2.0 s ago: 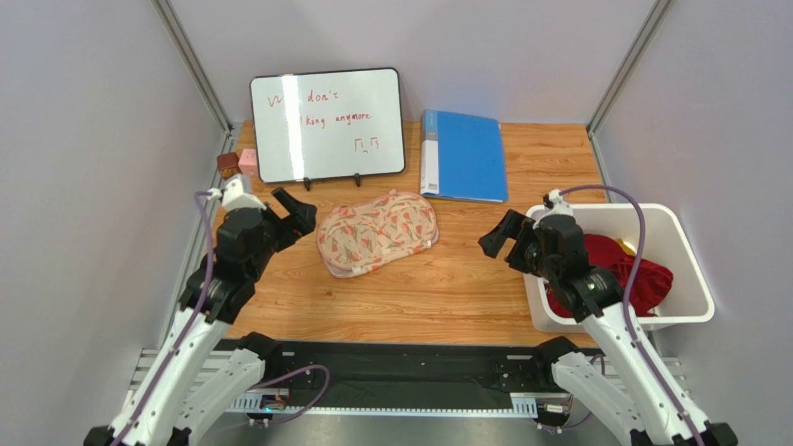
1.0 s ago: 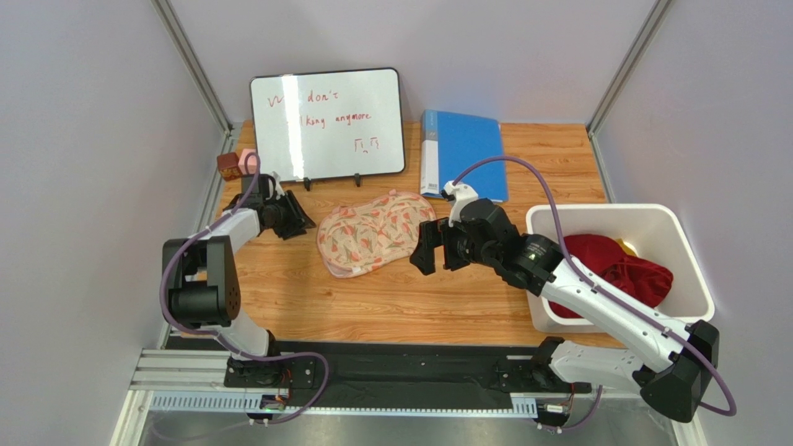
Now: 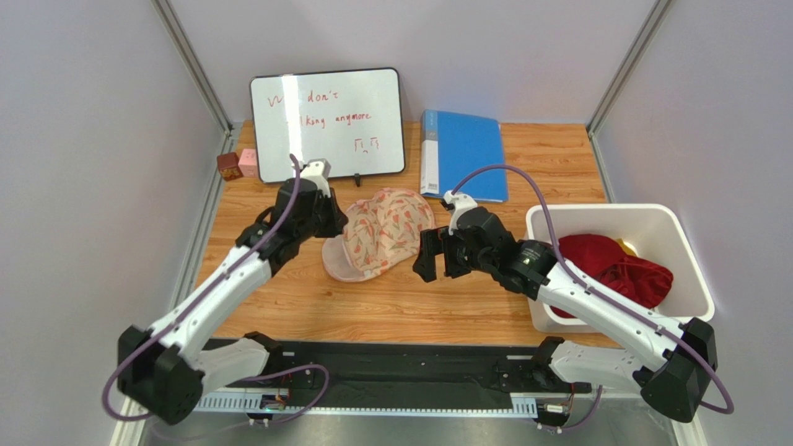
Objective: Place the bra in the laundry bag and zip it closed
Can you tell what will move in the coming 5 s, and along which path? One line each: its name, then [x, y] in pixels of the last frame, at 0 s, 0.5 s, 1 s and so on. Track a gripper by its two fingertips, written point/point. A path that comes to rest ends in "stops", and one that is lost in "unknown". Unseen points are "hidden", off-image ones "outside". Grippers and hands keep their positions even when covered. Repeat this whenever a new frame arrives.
floral mesh laundry bag: [379, 234] [373, 262] [381, 274] [386, 272] [373, 271] stops
red bra: [605, 269] [605, 269] [605, 269] [605, 269] [605, 269] [608, 251] [616, 199] [564, 122] [443, 131] [384, 129] [370, 107]
robot's left gripper: [345, 219]/[345, 219] [395, 305]/[395, 305] [418, 309]/[437, 325] [377, 298]/[392, 295] [364, 286]/[376, 281] [362, 274]/[376, 270] [367, 274]/[379, 269] [356, 278]/[368, 272] [336, 275]/[349, 268] [322, 276]/[336, 269] [319, 279]/[332, 271]
robot's right gripper: [416, 268]/[448, 258] [453, 242]/[491, 246] [476, 244]/[516, 249] [573, 223]/[606, 254] [578, 244]/[600, 273] [597, 256]/[597, 257] [624, 200]/[624, 201] [598, 92]/[598, 92] [444, 108]/[444, 108] [388, 123]/[388, 123] [384, 76]/[385, 76]

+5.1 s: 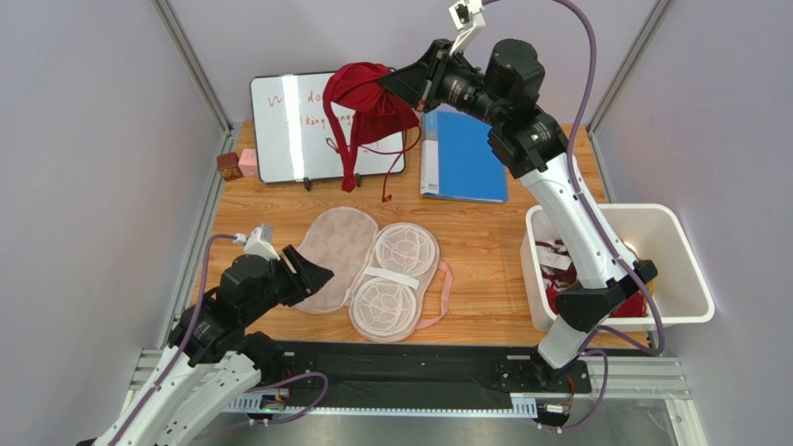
red bra: [369, 105] [353, 145] [359, 136] [356, 153] [348, 182] [350, 181] [348, 172] [357, 199] [369, 228] [368, 224] [354, 238]
robot's right gripper: [383, 79]/[383, 78] [362, 122]/[362, 122] [371, 118]/[371, 118] [369, 126]/[369, 126] [359, 161]/[359, 161] [361, 160]/[361, 160] [360, 148]/[360, 148] [360, 171]/[360, 171] [376, 211]/[376, 211] [374, 207]/[374, 207] [362, 230]/[362, 230]

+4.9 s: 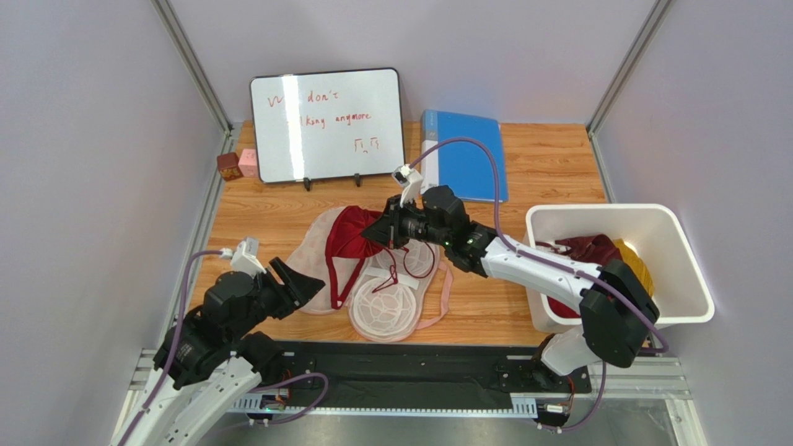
red bra: [357, 239] [329, 223] [344, 222] [362, 240] [374, 277] [374, 279] [374, 279] [375, 279] [379, 274] [384, 276] [385, 276]
robot's left gripper: [310, 289]/[323, 281] [305, 292]/[318, 283] [304, 292]/[317, 283] [315, 295]/[330, 285] [330, 293]/[353, 282] [341, 281]/[354, 274] [345, 275]/[355, 266] [348, 266]/[352, 263] [355, 250]/[355, 250] [363, 248]/[363, 248] [367, 247]/[367, 247]
robot's right gripper: [364, 231]/[364, 231] [335, 213]/[335, 213] [353, 211]/[353, 211] [377, 236]/[377, 236] [392, 291]/[409, 289] [420, 250]/[439, 251] [410, 264]/[420, 265] [406, 262]/[414, 263] [410, 254]/[421, 255] [397, 242]/[415, 246] [376, 240]/[392, 238]

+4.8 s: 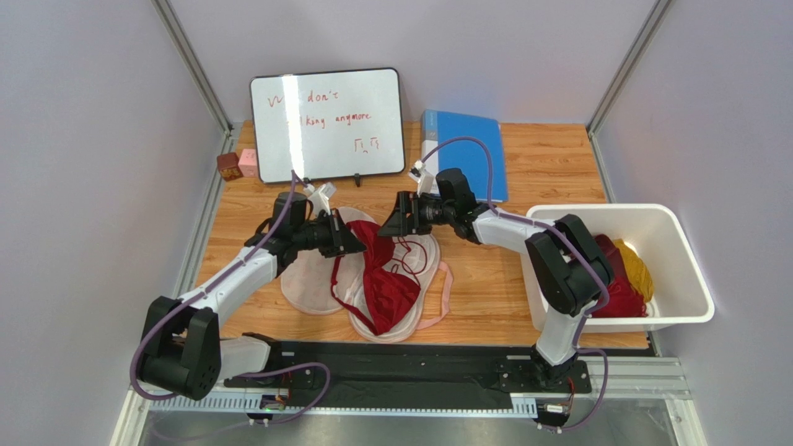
robot's left gripper: [366, 247]/[366, 247] [370, 248]/[370, 248] [373, 242]/[373, 242] [375, 244]/[375, 244] [372, 248]/[372, 248] [364, 233]/[375, 231] [371, 231]/[381, 229] [377, 231]/[383, 231] [380, 218]/[380, 218] [392, 223]/[392, 223] [399, 228]/[399, 228]
robot's right gripper: [379, 233]/[396, 231] [378, 242]/[384, 241] [395, 242]/[396, 242] [405, 250]/[413, 251] [405, 254]/[429, 255] [424, 230]/[447, 233] [426, 236]/[442, 239] [414, 254]/[439, 253] [401, 239]/[430, 239] [394, 204]/[417, 210] [398, 217]/[413, 220]

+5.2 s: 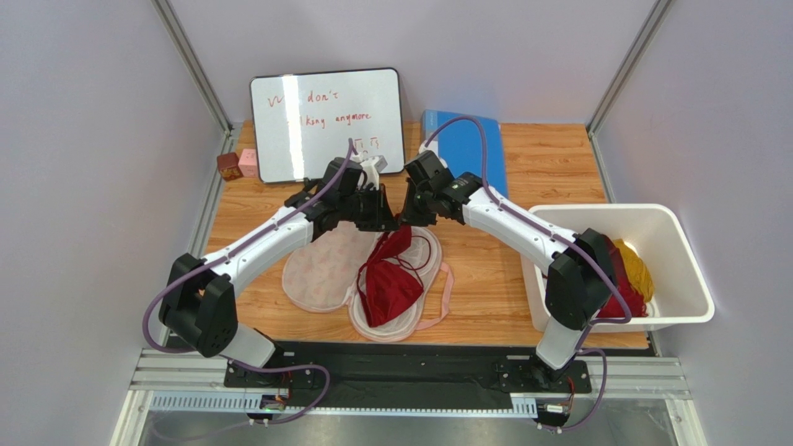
red bra: [390, 276] [393, 274] [393, 274] [385, 268] [338, 234] [284, 209] [307, 231] [360, 258] [378, 267] [386, 270] [391, 275]
robot's left gripper: [399, 228]/[399, 228] [371, 283]/[387, 284] [363, 297]/[381, 296] [371, 302]/[371, 302] [321, 246]/[321, 246] [269, 220]/[269, 220] [291, 234]/[291, 234] [349, 267]/[349, 267] [378, 284]/[378, 284] [390, 298]/[390, 298] [384, 299]/[399, 308]
robot's right gripper: [404, 221]/[405, 221] [409, 222]/[409, 222] [407, 222]/[407, 222] [407, 220]/[408, 220] [368, 192]/[369, 192] [317, 172]/[317, 172] [338, 200]/[338, 200] [385, 229]/[385, 229] [403, 239]/[404, 240] [418, 243]/[418, 243] [422, 244]/[429, 245]

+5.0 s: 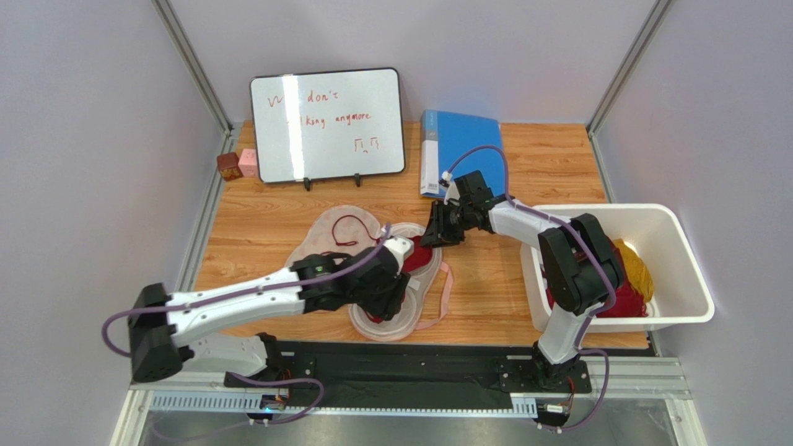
floral mesh laundry bag: [368, 273] [368, 273] [368, 273] [368, 273] [368, 273] [368, 273] [368, 272] [365, 268] [381, 275] [392, 278] [399, 278]
robot's left gripper: [384, 299]/[399, 308] [387, 259]/[399, 259] [401, 269]/[409, 269] [396, 274]/[405, 273] [360, 245]/[382, 239] [282, 289]/[295, 269] [284, 289]/[287, 284] [289, 258]/[289, 258] [338, 268]/[338, 268] [380, 280]/[380, 280] [413, 310]/[413, 310]
robot's right gripper: [422, 244]/[429, 245] [418, 232]/[442, 233] [424, 249]/[430, 250] [419, 242]/[422, 243] [416, 246]/[438, 244] [416, 288]/[438, 285] [415, 287]/[436, 282] [420, 283]/[441, 281] [419, 274]/[436, 280] [431, 278]/[433, 279] [429, 279]/[430, 280]

